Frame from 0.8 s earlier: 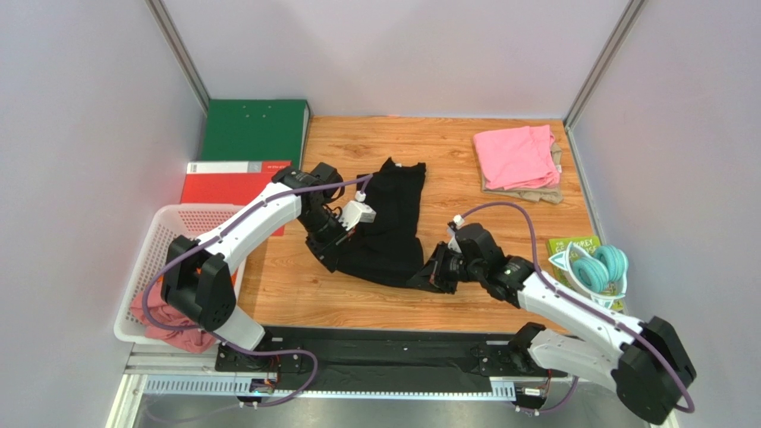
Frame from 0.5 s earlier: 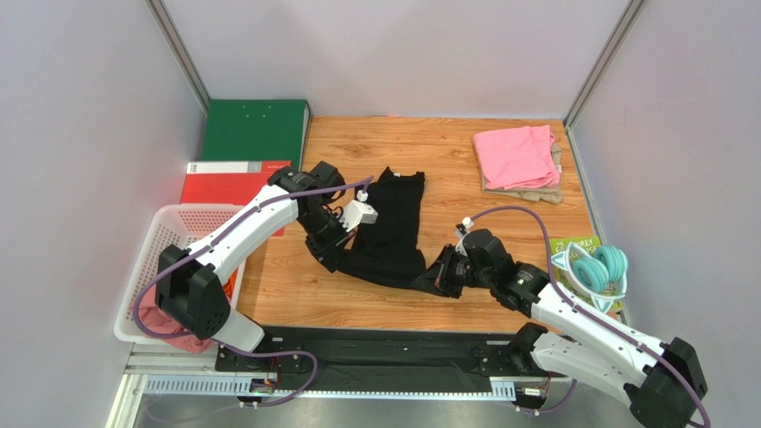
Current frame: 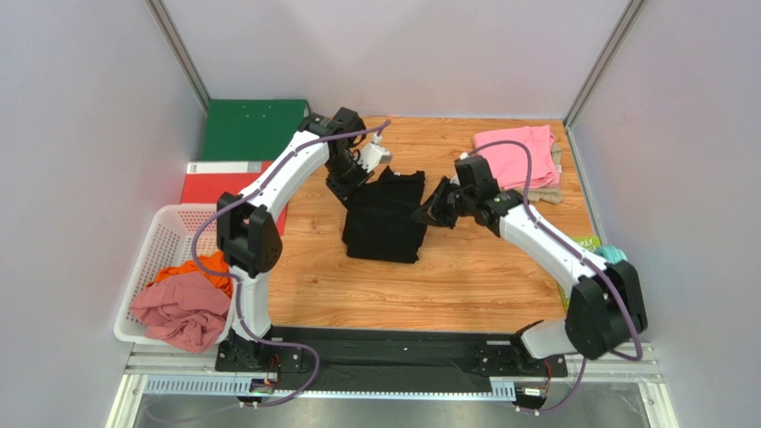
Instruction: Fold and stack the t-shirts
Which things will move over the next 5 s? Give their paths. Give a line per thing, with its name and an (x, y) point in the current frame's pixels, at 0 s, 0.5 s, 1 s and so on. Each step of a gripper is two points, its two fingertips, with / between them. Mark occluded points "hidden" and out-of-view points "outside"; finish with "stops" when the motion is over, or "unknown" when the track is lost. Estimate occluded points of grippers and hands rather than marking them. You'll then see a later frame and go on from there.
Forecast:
black t-shirt: (384, 216) (381, 202) (384, 190) (384, 190) (384, 190) (388, 187) (391, 184) (391, 184) (390, 185) (386, 187) (383, 186)
robot's left gripper: (351, 209)/(351, 209) (351, 185)/(351, 185) (354, 174)/(356, 175) (312, 150)/(334, 159) (298, 161)/(321, 175) (297, 199)/(318, 213) (291, 212)/(312, 228) (291, 215)/(311, 231) stops
robot's right gripper: (413, 218)/(413, 218) (402, 184)/(402, 184) (405, 169)/(411, 174) (408, 154)/(429, 169) (368, 153)/(385, 170) (379, 157)/(392, 176) (417, 137)/(435, 154) (429, 157)/(447, 174) (414, 160)/(431, 176) (404, 172)/(414, 180) (407, 182)/(407, 182)

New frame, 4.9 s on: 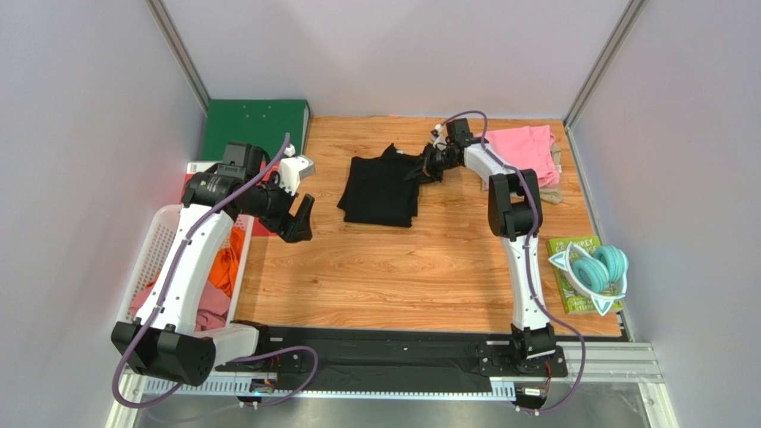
black t-shirt: (382, 189) (398, 164) (468, 132) (498, 124) (503, 140) (509, 153) stops
robot's left gripper: (291, 221)/(311, 236) (290, 226)/(310, 242) (290, 232)/(310, 248) (290, 232)/(310, 247) (290, 232)/(310, 248) (289, 233)/(309, 249) (289, 233)/(309, 249) (288, 233)/(308, 250) (286, 234)/(306, 251) (255, 217)/(284, 232) (243, 207)/(276, 212)
robot's right gripper: (407, 182)/(407, 183) (411, 140)/(412, 140) (494, 93)/(494, 94) (512, 105)/(513, 105) (528, 131)/(528, 131) (535, 146)/(535, 147) (543, 146)/(562, 172) (511, 95)/(521, 123) (494, 131)/(502, 157) (486, 107)/(505, 129) (487, 174)/(520, 180)

